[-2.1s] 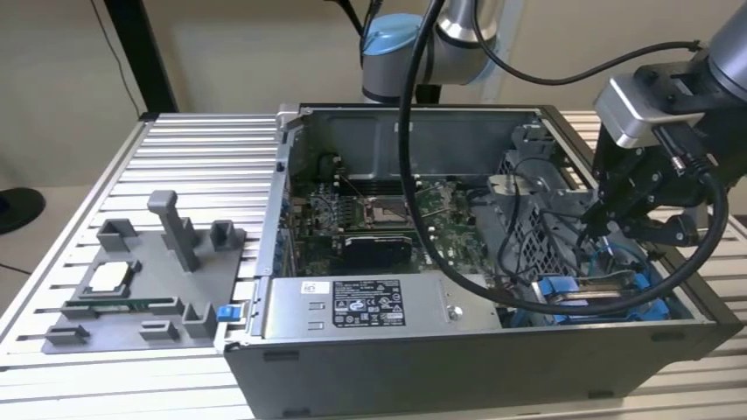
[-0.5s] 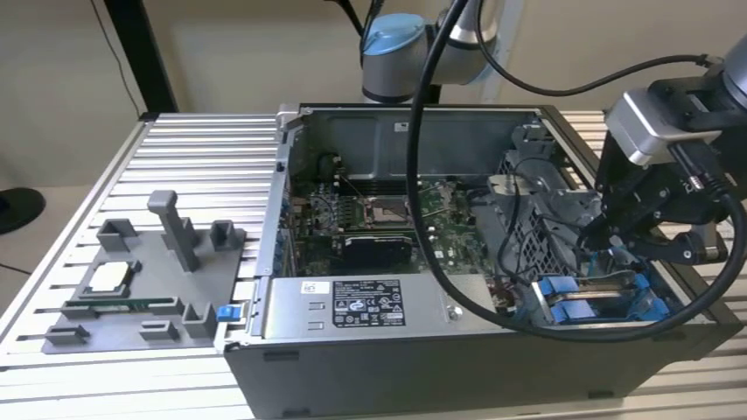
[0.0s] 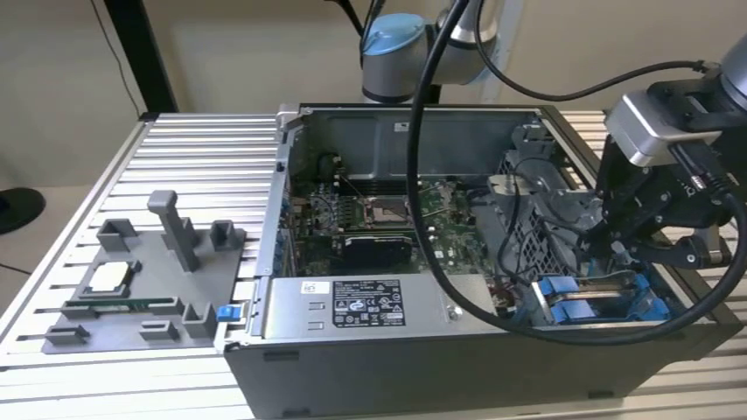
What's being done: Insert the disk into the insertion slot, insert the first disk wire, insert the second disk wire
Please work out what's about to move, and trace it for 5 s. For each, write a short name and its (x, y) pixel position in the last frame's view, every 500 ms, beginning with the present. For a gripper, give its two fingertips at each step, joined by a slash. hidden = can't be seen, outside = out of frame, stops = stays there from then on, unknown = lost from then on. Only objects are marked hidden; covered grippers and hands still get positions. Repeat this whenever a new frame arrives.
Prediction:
black disk power cable: (565, 238) (568, 239) (573, 240) (578, 241) (578, 241) (579, 241) stops
gripper: (598, 245)/(598, 245) (600, 252)/(600, 252) (608, 258)/(608, 258) (616, 264)/(616, 264) (616, 265)/(616, 265) (617, 267)/(617, 267) stops

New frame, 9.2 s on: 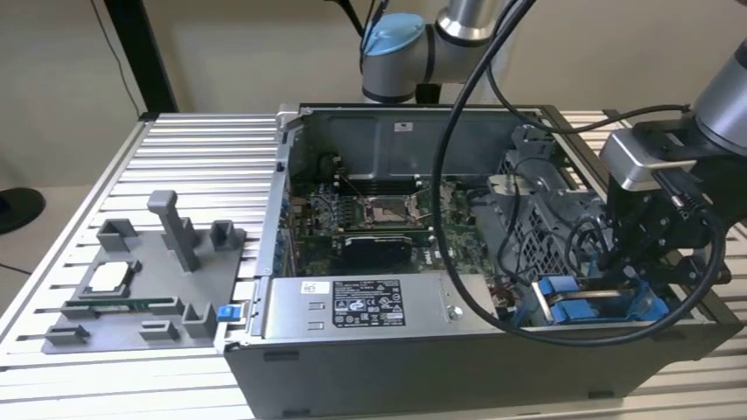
gripper: (612, 272)/(612, 272) (609, 276)/(609, 276) (608, 277)/(608, 277) (608, 277)/(608, 277) (615, 267)/(615, 267) (625, 255)/(625, 255) (629, 250)/(629, 250) (629, 250)/(629, 250) (632, 250)/(632, 250) (626, 230)/(649, 264) (621, 209)/(672, 279)

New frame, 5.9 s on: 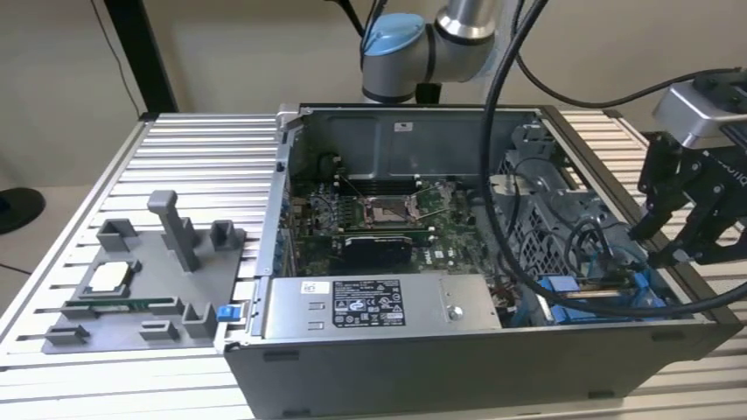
gripper: (634, 208)/(687, 278) (642, 208)/(696, 278) (645, 208)/(700, 278) (645, 208)/(700, 278) (644, 208)/(699, 278) (641, 208)/(695, 278) (641, 208)/(695, 278) (643, 209)/(697, 279) (644, 210)/(698, 281) (645, 212)/(699, 283) (650, 210)/(704, 280)

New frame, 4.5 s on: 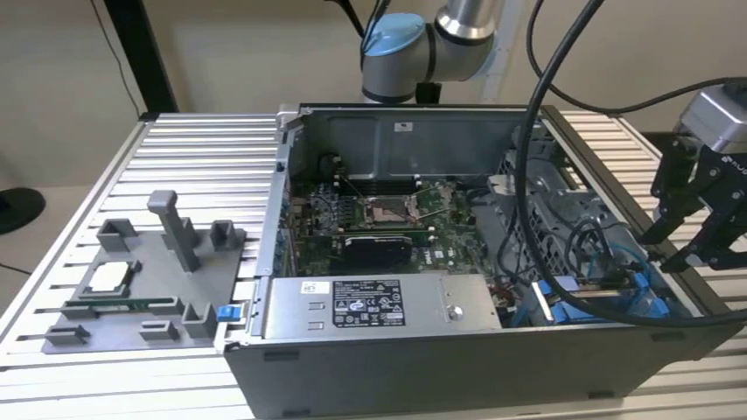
gripper: (645, 212)/(699, 283) (650, 210)/(704, 280) (649, 209)/(700, 280) (645, 211)/(695, 283) (642, 212)/(691, 284) (640, 213)/(688, 285) (651, 254)/(651, 254) stops

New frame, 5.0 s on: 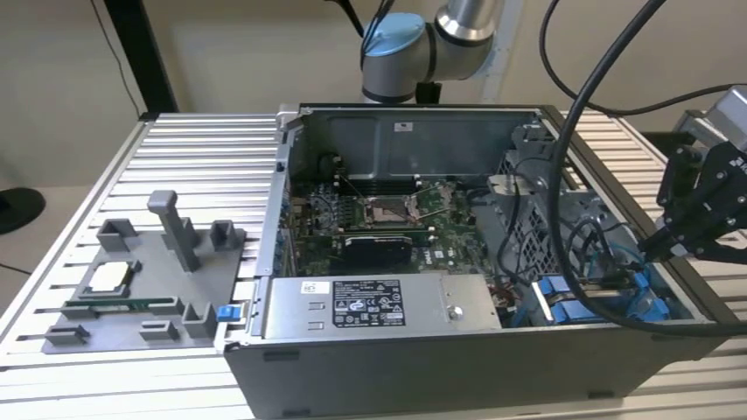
blue disk data cable: (624, 253) (624, 252) (624, 252) (624, 251) (622, 250) (617, 249) (612, 249) (608, 249) (604, 249) (599, 248) (595, 247)
gripper: (651, 252)/(651, 252) (654, 248)/(654, 248) (656, 243)/(656, 243) (656, 240)/(656, 240) (650, 240)/(650, 240) (642, 240)/(642, 240) (635, 241)/(635, 241) (628, 241)/(628, 241) (621, 242)/(621, 242) (614, 242)/(614, 242) (608, 242)/(608, 242)

